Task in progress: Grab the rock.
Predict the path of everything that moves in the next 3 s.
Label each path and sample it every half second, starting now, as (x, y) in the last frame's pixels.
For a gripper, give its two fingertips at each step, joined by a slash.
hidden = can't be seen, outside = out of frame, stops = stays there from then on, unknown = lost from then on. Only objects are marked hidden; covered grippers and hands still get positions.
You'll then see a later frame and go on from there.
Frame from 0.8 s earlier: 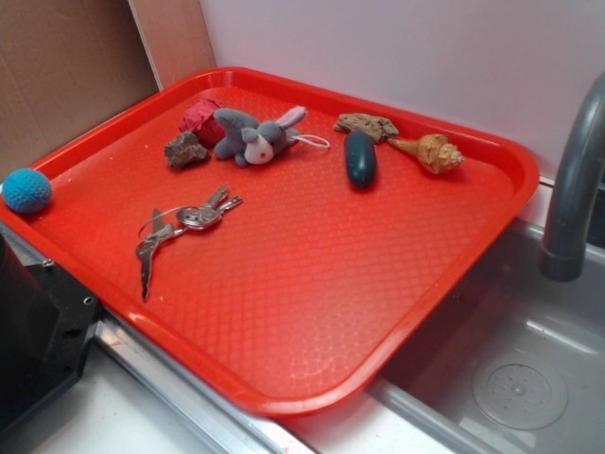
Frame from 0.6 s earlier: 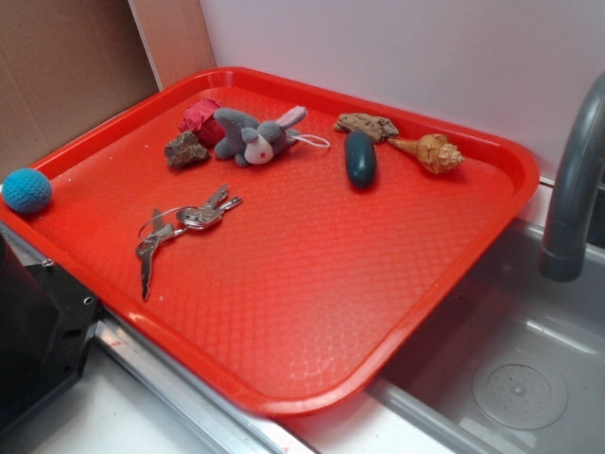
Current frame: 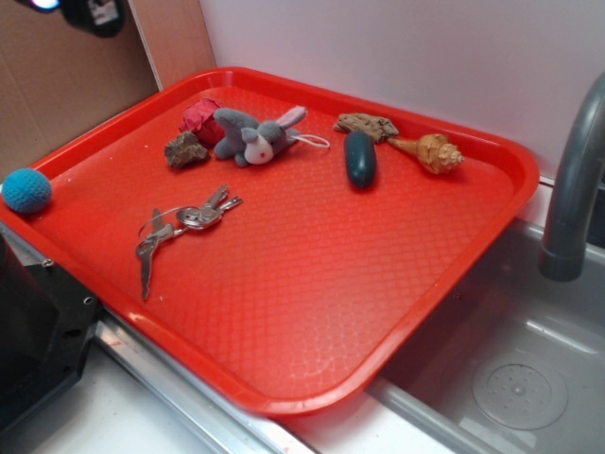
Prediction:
brown rock: (186, 150) (186, 150) (186, 150) hidden hidden (189, 140) (161, 96)
gray plush bunny: (255, 137) (255, 137) (255, 137) (255, 137) (256, 137) (268, 125) (266, 132)
crumpled red paper: (203, 121) (203, 121) (203, 121) (203, 121) (206, 121) (219, 108) (216, 110)
robot's right gripper: (50, 13)/(104, 31) (118, 82)/(162, 107) (158, 120)/(194, 147) (144, 128)/(183, 149) (159, 156)/(193, 175) (193, 140)/(221, 155) (178, 98)/(205, 109)

